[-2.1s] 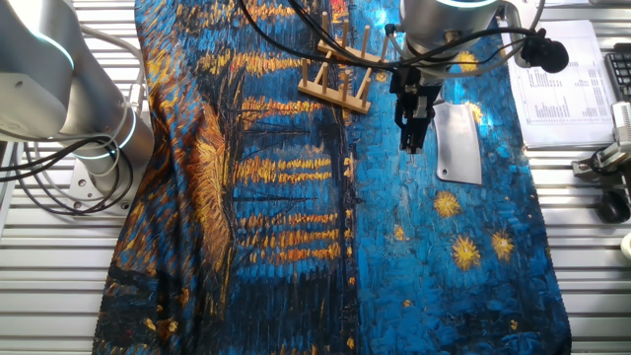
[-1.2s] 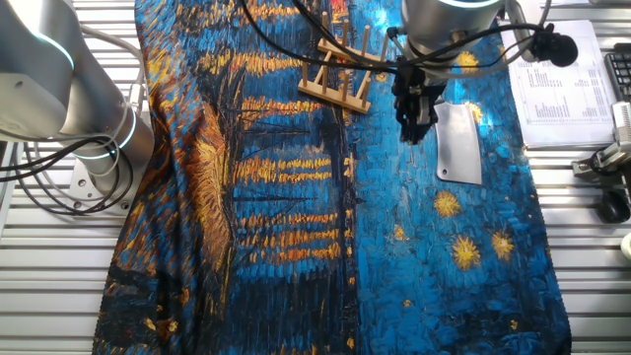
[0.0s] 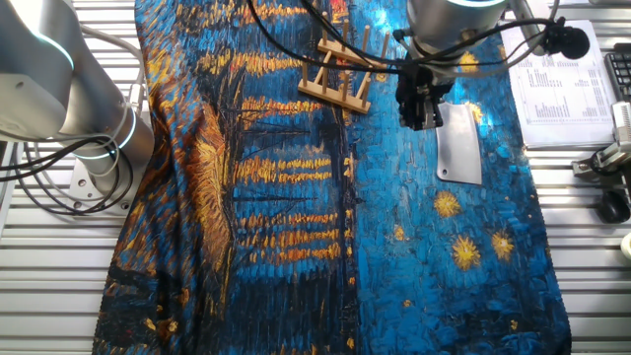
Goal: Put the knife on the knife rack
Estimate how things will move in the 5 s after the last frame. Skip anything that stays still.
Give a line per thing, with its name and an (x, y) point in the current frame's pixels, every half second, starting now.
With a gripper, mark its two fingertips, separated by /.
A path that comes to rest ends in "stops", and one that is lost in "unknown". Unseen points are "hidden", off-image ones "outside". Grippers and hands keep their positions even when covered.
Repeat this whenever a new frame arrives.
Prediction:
gripper: (406, 122)/(406, 122) (415, 122)/(415, 122) (417, 122)/(417, 122) (418, 123)/(418, 123) (419, 123)/(419, 123) (420, 123)/(420, 123) (420, 125)/(420, 125) (420, 125)/(420, 125) (424, 122)/(424, 122) (438, 120)/(438, 120) (449, 107)/(449, 107)

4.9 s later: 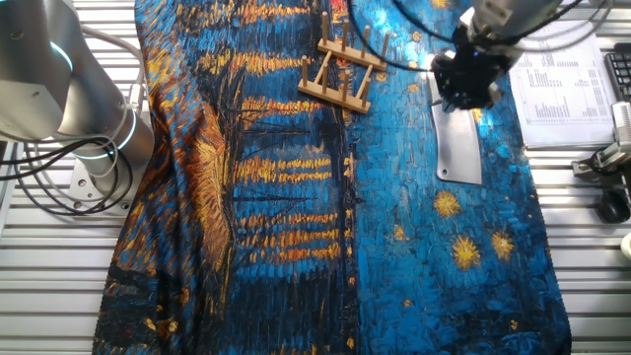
gripper: (448, 109)/(448, 109) (450, 107)/(450, 107) (451, 108)/(451, 108) (450, 106)/(450, 106) (452, 91)/(452, 91) (455, 84)/(455, 84) (453, 84)/(453, 84) (446, 89)/(454, 90) (439, 90)/(457, 89) (434, 92)/(453, 91) (434, 93)/(452, 93)

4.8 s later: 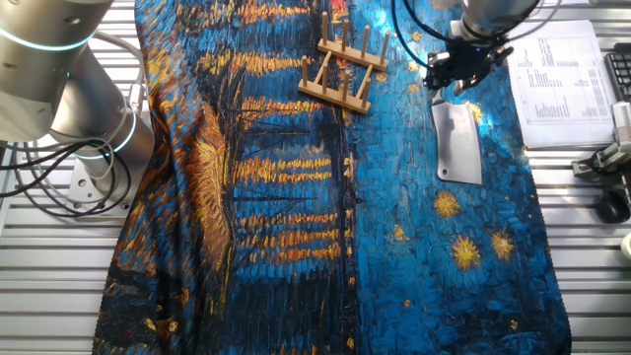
gripper: (434, 93)/(452, 93) (432, 94)/(450, 94) (431, 94)/(450, 94) (429, 97)/(447, 96) (427, 98)/(445, 97) stops

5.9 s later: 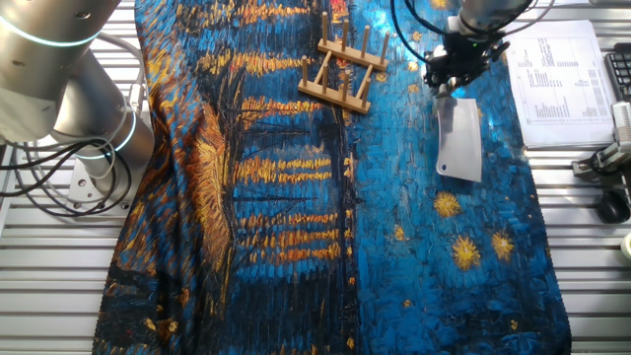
steel cleaver knife: (456, 122) (456, 114) (456, 106) (457, 103) (453, 100) (443, 88) (436, 76) (435, 75) (429, 69) (414, 56) (403, 45)
gripper: (434, 92)/(445, 92) (436, 78)/(447, 78) (436, 71)/(447, 72) (436, 71)/(447, 72) (433, 69)/(444, 70) (425, 56)/(436, 57) (417, 41)/(428, 43) (417, 41)/(428, 43) (414, 36)/(425, 38) (398, 21)/(409, 24) (390, 10)/(402, 13)

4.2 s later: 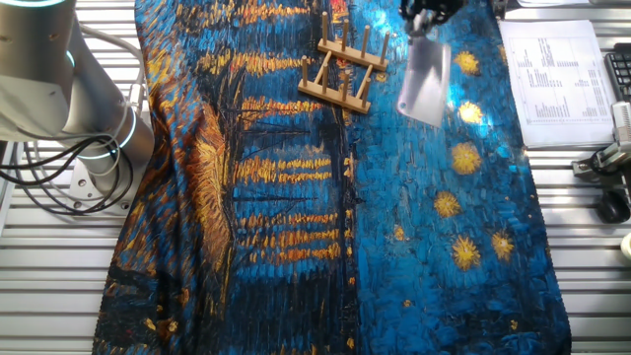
steel cleaver knife: (425, 65) (406, 49) (403, 44) (403, 45) (389, 37) (380, 31) (373, 28) (369, 27) (364, 25) (358, 24) (355, 24)
gripper: (408, 30)/(419, 32) (393, 16)/(404, 18) (392, 10)/(403, 13) (390, 11)/(401, 14) (379, 2)/(390, 6) outside outside outside outside outside outside

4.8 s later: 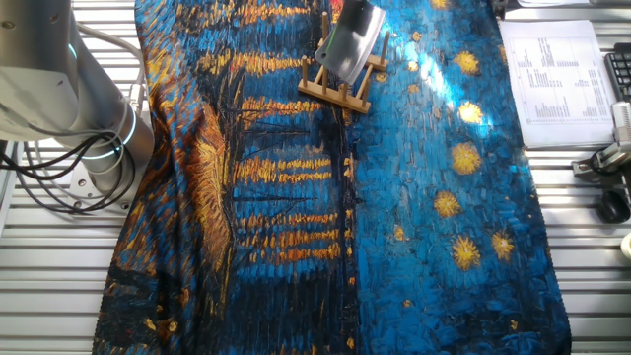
steel cleaver knife: (355, 24) (356, 24) (357, 26) (358, 29) (357, 33) stops

